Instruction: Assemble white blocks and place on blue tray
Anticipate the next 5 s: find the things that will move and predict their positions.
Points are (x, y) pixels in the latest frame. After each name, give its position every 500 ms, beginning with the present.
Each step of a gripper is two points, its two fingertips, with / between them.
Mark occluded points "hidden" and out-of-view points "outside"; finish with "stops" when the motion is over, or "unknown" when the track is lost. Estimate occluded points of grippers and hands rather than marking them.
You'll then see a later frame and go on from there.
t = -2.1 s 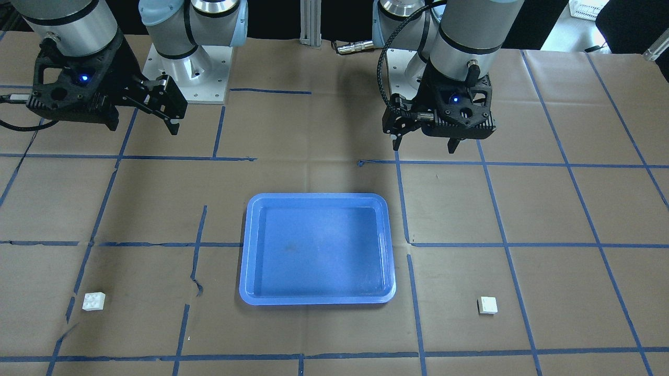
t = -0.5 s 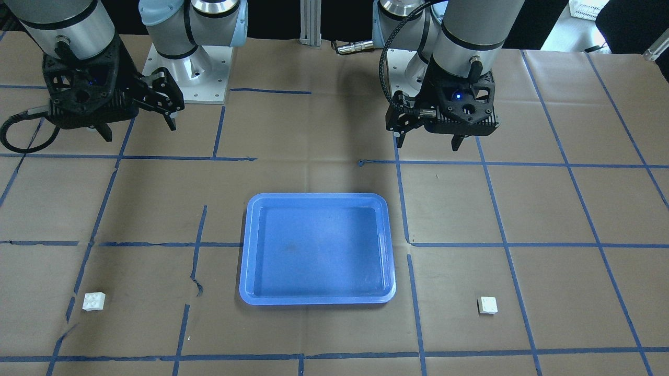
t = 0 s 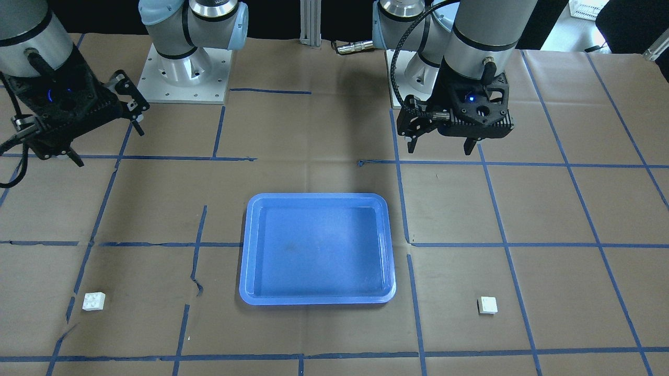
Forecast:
white block: (487, 305) (487, 305) (487, 305) (487, 305) (487, 305) (488, 307) hidden hidden (350, 250) (347, 246) (342, 242)
robot's left gripper: (463, 154)/(411, 152) (489, 219)/(439, 220) (521, 282)/(475, 281) (521, 301)/(480, 298) (507, 307)/(469, 304) (493, 307)/(477, 305) (482, 306)/(466, 302) (400, 289)/(388, 279) (354, 262)/(349, 248) (344, 250)/(342, 237) (339, 246)/(337, 233)
robot's right gripper: (139, 134)/(84, 162) (73, 157)/(35, 202) (14, 221)/outside (5, 249)/outside (31, 267)/(16, 318) (74, 276)/(63, 321) (90, 280)/(83, 323) (92, 280)/(85, 322) (92, 284)/(85, 320) (92, 290)/(87, 315) (90, 295)/(87, 312)

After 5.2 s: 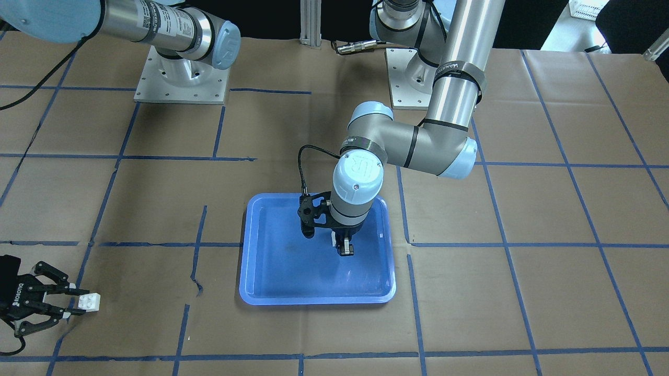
white block: (90, 303) (115, 280) (139, 258) (172, 251) (205, 247) (236, 247) (245, 245) (255, 243) (287, 246) (310, 246) (315, 242)
robot's left gripper: (339, 246)/(337, 232) (337, 247)/(336, 231) (332, 248)/(330, 229) (333, 253)/(330, 217) (350, 223)/(343, 185) (400, 198)/(371, 165) (434, 179)/(389, 159) (457, 165)/(405, 159) (459, 152)/(408, 149) (466, 142)/(414, 140) (466, 141)/(414, 139)
robot's right gripper: (87, 295)/(84, 311) (86, 287)/(82, 304) (135, 252)/(132, 269) (173, 237)/(169, 253) (206, 239)/(203, 255) (236, 239)/(233, 254) (241, 238)/(238, 253) (257, 235)/(254, 250) (295, 239)/(292, 253) (310, 239)/(308, 253) (314, 234)/(313, 247)

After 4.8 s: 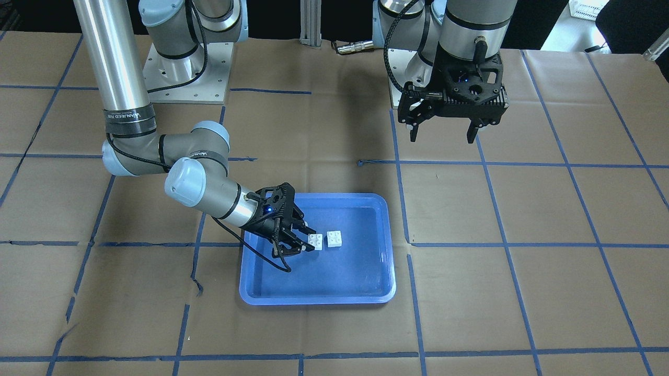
robot's right gripper: (314, 235)/(312, 248) (318, 232)/(317, 245) (319, 232)/(319, 244) (320, 232)/(319, 244) (320, 231)/(319, 244) (320, 229)/(319, 246) (320, 229)/(319, 247) (314, 226)/(308, 262) (284, 220)/(269, 257) (229, 205)/(195, 235) (204, 178)/(157, 190)

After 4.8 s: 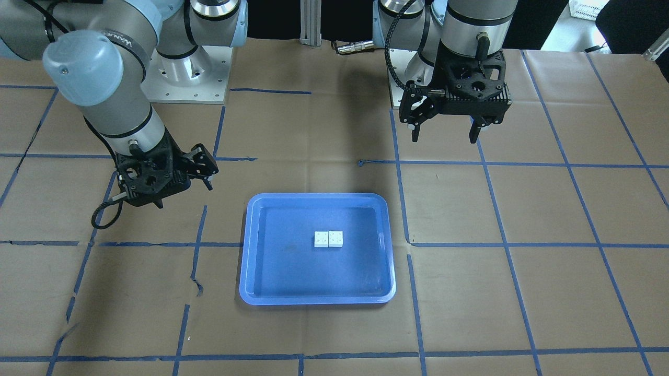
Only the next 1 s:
robot's right gripper: (210, 190)/(166, 208) (194, 160)/(145, 162) (190, 141)/(139, 137)

